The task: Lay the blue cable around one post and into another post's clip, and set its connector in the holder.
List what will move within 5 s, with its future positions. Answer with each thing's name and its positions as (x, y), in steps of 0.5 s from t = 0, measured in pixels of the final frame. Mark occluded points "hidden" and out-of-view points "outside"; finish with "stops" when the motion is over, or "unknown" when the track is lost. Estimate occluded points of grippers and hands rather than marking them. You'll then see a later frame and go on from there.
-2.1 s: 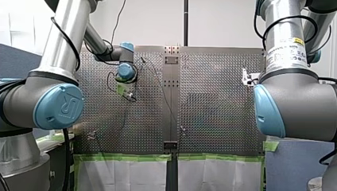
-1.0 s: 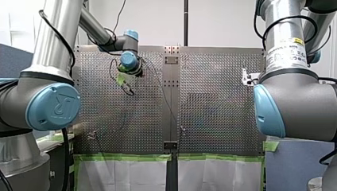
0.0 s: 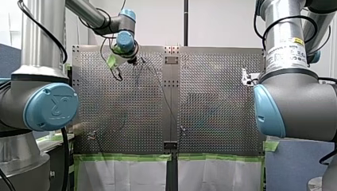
robot's left gripper: (132, 60) (132, 53) (131, 50) (132, 53) (140, 51) (140, 51) (134, 51) (132, 51) (133, 51) (135, 52) (144, 61)

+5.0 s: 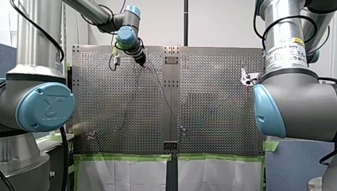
robot's left gripper: (144, 61) (144, 70) (143, 88) (141, 106) (139, 114) (136, 120) (132, 123) (136, 115) (137, 109) (136, 103) (137, 99)

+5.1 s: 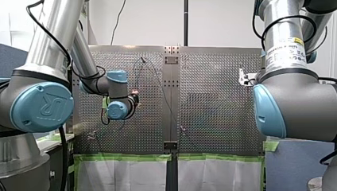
robot's right gripper: (247, 81) (247, 81) (247, 81) (245, 81) (243, 83) (244, 86) (242, 84) (240, 86) (237, 84) (226, 92) (216, 95)

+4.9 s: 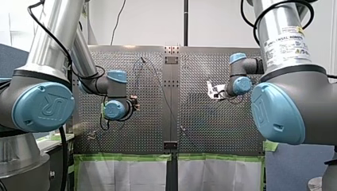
robot's left gripper: (135, 104) (134, 110) (132, 112) (132, 112) (132, 112) (133, 111) (129, 115) (132, 113) (132, 115) stops
robot's right gripper: (218, 95) (208, 96) (200, 102) (188, 103) (189, 112) (186, 113) (183, 114) (181, 113) (181, 111) (183, 113) (183, 113)

